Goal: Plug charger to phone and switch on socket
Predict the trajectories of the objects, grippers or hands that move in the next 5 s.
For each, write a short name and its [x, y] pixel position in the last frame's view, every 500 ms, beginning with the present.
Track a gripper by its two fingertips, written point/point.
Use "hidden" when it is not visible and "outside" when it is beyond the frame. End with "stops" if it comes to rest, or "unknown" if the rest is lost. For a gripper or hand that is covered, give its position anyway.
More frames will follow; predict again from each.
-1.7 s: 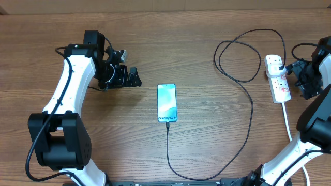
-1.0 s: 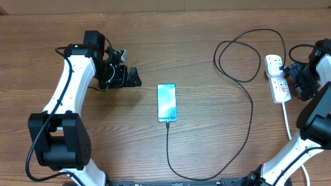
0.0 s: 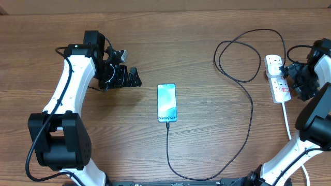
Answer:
robot's right gripper: [284, 78]/[298, 97] [277, 81]/[292, 100] [279, 79]/[295, 97] [288, 76]/[304, 94] [288, 76]/[304, 94] [288, 76]/[304, 94] [288, 76]/[304, 94] [288, 76]/[304, 94] [288, 76]/[304, 94] [289, 76]/[304, 94] [307, 84]/[318, 104]

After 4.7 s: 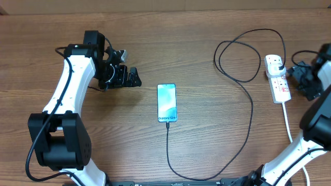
robot's right gripper: [293, 76]/[307, 95] [306, 83]/[317, 103] [305, 83]/[317, 103] [305, 83]/[317, 104] outside [291, 44]/[308, 64] [283, 40]/[301, 59] stops

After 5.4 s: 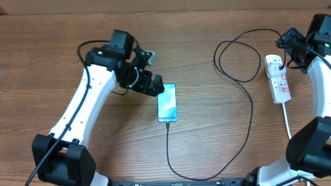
robot's left gripper: [141, 84]/[163, 89] [153, 84]/[174, 95] [157, 93]/[175, 107] [146, 104]/[164, 118] [141, 111]/[160, 126] [134, 115]/[155, 130] [127, 111]/[149, 125] stops

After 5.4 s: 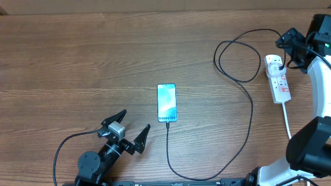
robot's right gripper: [283, 40]/[301, 59] [283, 40]/[301, 59] [283, 40]/[301, 59] [283, 40]/[301, 59] [283, 40]/[301, 59] [283, 40]/[301, 59] [283, 40]/[301, 59] [277, 36]/[296, 55] [252, 28]/[274, 43] [244, 23]/[269, 37] [249, 20]/[274, 35]

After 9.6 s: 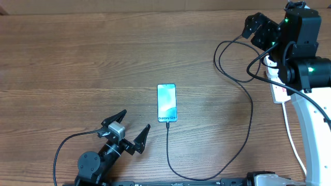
robot's right gripper: [249, 20]/[274, 35] [249, 20]/[274, 35] [249, 20]/[274, 35] [249, 20]/[274, 35] [248, 23]/[273, 38] [238, 59]/[262, 72] [234, 57]/[259, 69] [230, 52]/[257, 59] [223, 64]/[252, 63] [226, 86]/[253, 84] [225, 104]/[250, 101]

